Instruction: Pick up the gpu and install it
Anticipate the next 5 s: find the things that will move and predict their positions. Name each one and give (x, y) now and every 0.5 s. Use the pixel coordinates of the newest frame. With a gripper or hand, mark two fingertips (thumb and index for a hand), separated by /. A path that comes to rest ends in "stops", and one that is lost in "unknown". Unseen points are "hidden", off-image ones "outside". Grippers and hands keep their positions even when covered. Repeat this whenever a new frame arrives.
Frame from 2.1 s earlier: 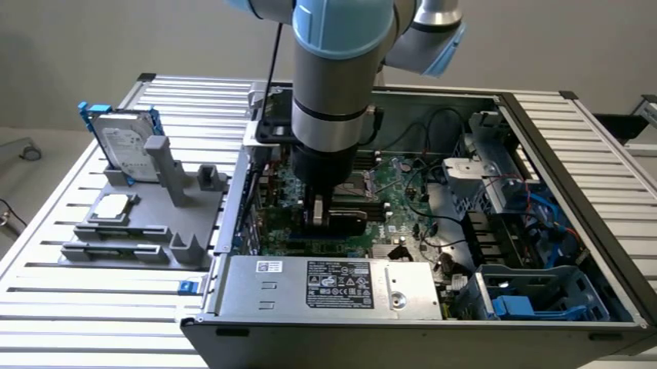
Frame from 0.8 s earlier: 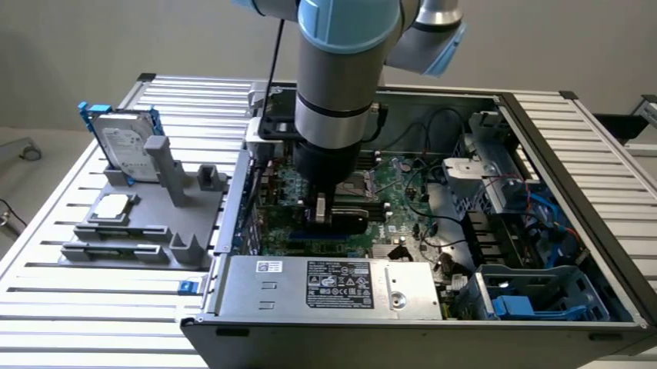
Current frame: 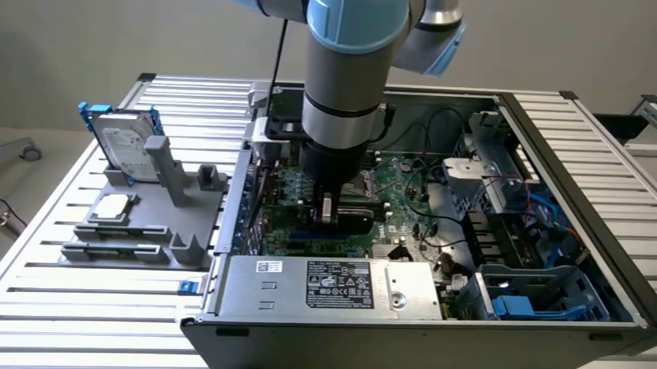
graphics card: (318, 218) (320, 212) (322, 204) (325, 195) (328, 187) stops
human hand: outside outside outside outside outside (422, 206)/(413, 193) (390, 199)/(384, 179) (358, 191)/(356, 165) (359, 188)/(358, 167) stops
gripper: (320, 216)/(320, 227) (322, 211)/(321, 222) (323, 204)/(323, 215) (325, 195)/(325, 206) (328, 184)/(328, 195) (328, 181)/(328, 192) (328, 182)/(328, 193) stops

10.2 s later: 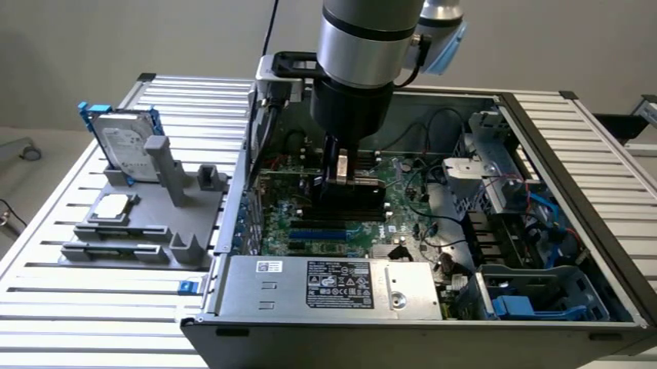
graphics card: (325, 189) (325, 190) (325, 194) (325, 199) (325, 202) (324, 204) (323, 207) (320, 211) (319, 214) stops
gripper: (328, 187)/(328, 198) (329, 188)/(329, 198) (330, 192)/(330, 202) (330, 196)/(330, 206) (330, 198)/(330, 209) (330, 199)/(329, 209) (328, 203)/(328, 213) (325, 207)/(325, 217) (324, 210)/(323, 220) stops

